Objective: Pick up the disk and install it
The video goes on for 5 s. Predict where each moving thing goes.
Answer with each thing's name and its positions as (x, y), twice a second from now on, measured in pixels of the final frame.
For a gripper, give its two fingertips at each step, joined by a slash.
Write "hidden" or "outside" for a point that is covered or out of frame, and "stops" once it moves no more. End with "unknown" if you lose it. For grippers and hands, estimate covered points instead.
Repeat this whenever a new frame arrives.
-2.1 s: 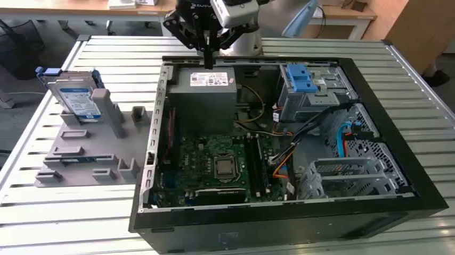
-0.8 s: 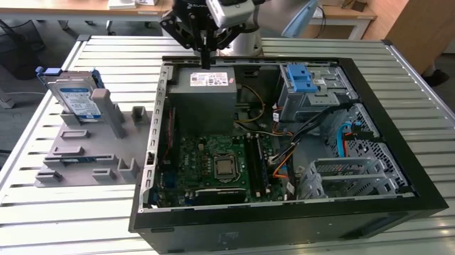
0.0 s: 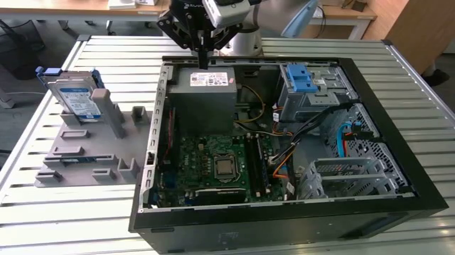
gripper: (205, 68)/(205, 68) (204, 68)/(204, 68) (203, 68)/(202, 68) (202, 68)/(201, 68) (201, 68)/(200, 68) (199, 68)/(199, 68) (198, 68)/(198, 68) (197, 68)/(197, 68) (196, 68)/(196, 68) stops

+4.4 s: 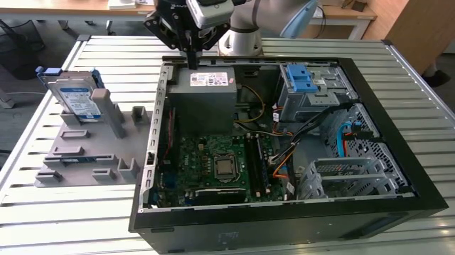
gripper: (195, 68)/(195, 68) (193, 68)/(193, 68) (192, 68)/(191, 68) (190, 68)/(190, 68) (190, 68)/(189, 68) (189, 69)/(189, 69) (188, 69)/(188, 69) (187, 69)/(187, 69) stops

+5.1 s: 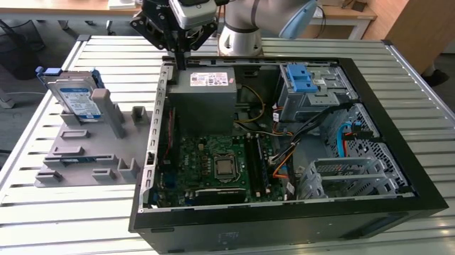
gripper: (184, 69)/(184, 69) (177, 69)/(177, 69) (177, 69)/(176, 69) (176, 69)/(175, 69) (175, 69)/(174, 69) (174, 70)/(174, 70) stops

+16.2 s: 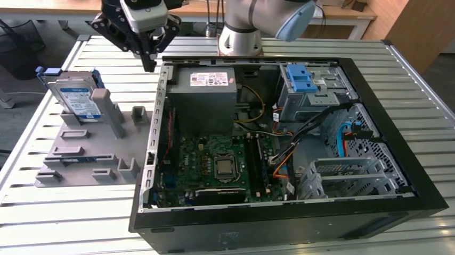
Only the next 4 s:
gripper: (152, 71)/(152, 71) (150, 71)/(150, 71) (148, 71)/(148, 71) (146, 71)/(146, 71) (145, 71)/(145, 71) (144, 72)/(144, 72) stops

